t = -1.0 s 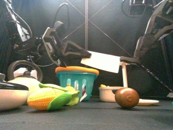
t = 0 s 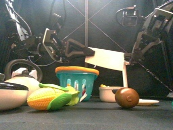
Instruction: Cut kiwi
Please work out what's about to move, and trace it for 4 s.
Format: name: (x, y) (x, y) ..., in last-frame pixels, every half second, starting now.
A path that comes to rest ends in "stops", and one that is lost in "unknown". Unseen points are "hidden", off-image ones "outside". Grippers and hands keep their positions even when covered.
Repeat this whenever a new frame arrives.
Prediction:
white toy cleaver with dark handle: (109, 59) (113, 62) (119, 70) (122, 74) (121, 74) (121, 74) (122, 77) (122, 84) (124, 87)
robot's left gripper: (81, 47) (86, 53) (88, 61) (89, 70) (89, 69) (88, 67) (88, 68) (89, 75) (91, 80)
robot's right gripper: (135, 53) (140, 56) (146, 56) (152, 62) (152, 62) (152, 60) (153, 63) (154, 71) (155, 76)

